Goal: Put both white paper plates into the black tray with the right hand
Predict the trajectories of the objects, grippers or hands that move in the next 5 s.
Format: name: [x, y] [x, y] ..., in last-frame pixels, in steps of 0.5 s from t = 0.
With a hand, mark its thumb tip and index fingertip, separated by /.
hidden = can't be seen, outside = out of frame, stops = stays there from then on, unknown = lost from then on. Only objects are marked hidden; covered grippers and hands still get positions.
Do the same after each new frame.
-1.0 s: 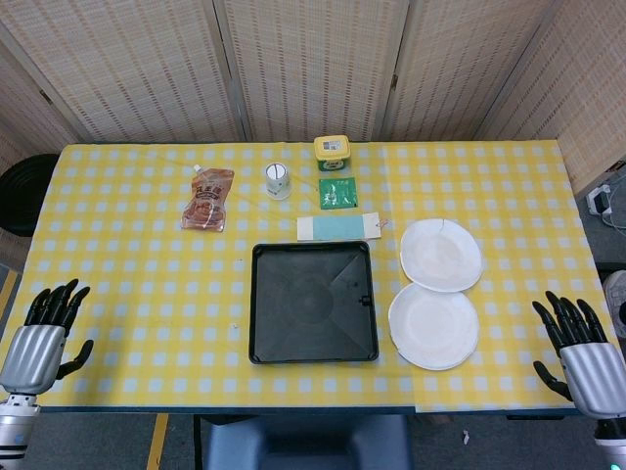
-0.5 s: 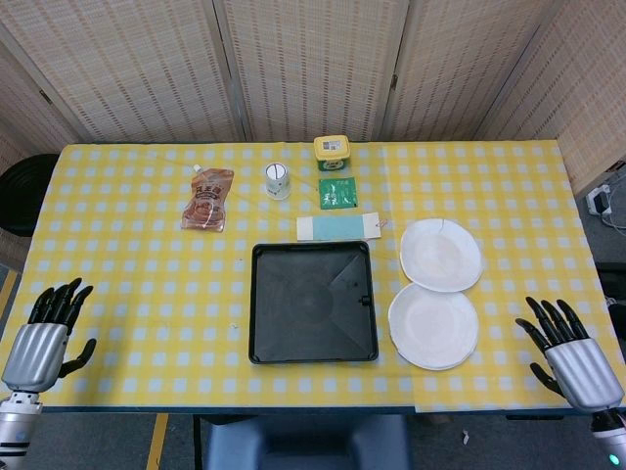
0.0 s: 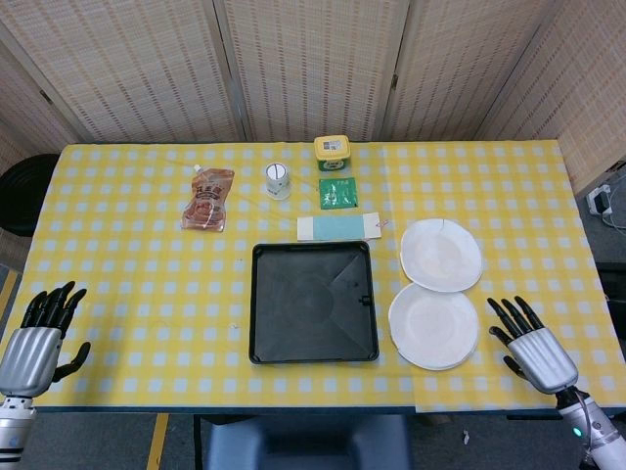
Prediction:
white paper plate: [433, 325] [433, 325] [431, 325] [426, 323] [419, 324] [383, 316] [330, 312] [312, 301] [309, 292] [312, 300] [313, 302]
left robot hand: [87, 344]/[85, 291] [83, 343]/[79, 289] [78, 342]/[74, 288] [82, 345]/[78, 291] [83, 347]/[80, 292] [77, 346]/[71, 291] [65, 343]/[56, 287] [52, 338]/[38, 283] [49, 335]/[34, 280] [48, 335]/[32, 280] [53, 338]/[39, 283]
right robot hand: [506, 358]/[491, 330] [482, 351]/[467, 327] [472, 349]/[456, 326] [464, 345]/[453, 328] [461, 344]/[452, 329] [422, 330]/[413, 315] [363, 317]/[350, 304] [341, 302]/[329, 290] [340, 295]/[329, 283] [340, 310]/[311, 284] [386, 322]/[351, 280]

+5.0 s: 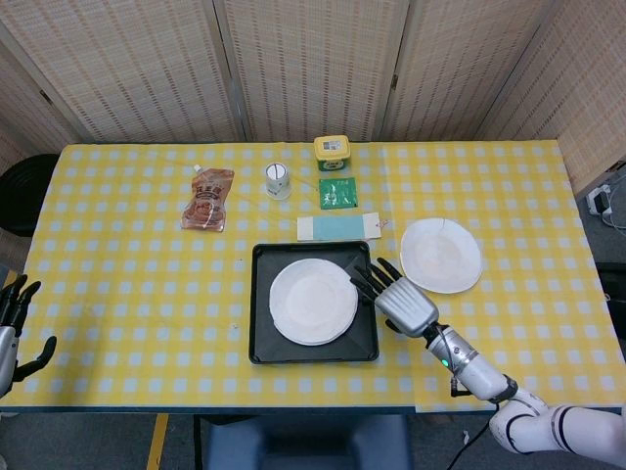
white paper plate: [441, 256] [441, 256] [441, 256] [441, 256] [441, 256] [437, 253] [411, 257] [354, 270] [314, 281] [302, 289] [301, 293]
left robot hand: [53, 338]/[39, 283] [62, 340]/[51, 285] [65, 340]/[55, 285] [65, 340]/[55, 285] [67, 340]/[60, 286] [66, 339]/[57, 285] [66, 340]/[58, 286] [61, 339]/[52, 285] [52, 338]/[40, 283] [55, 342]/[44, 286] [51, 339]/[36, 284]
right robot hand: [386, 322]/[351, 280] [454, 299]/[441, 265] [465, 305]/[459, 280] [456, 303]/[452, 282] [452, 294]/[449, 281] [453, 287]/[452, 277] [435, 287]/[434, 276] [385, 303]/[380, 292] [345, 308]/[339, 296] [332, 315]/[321, 300] [330, 327]/[304, 289]

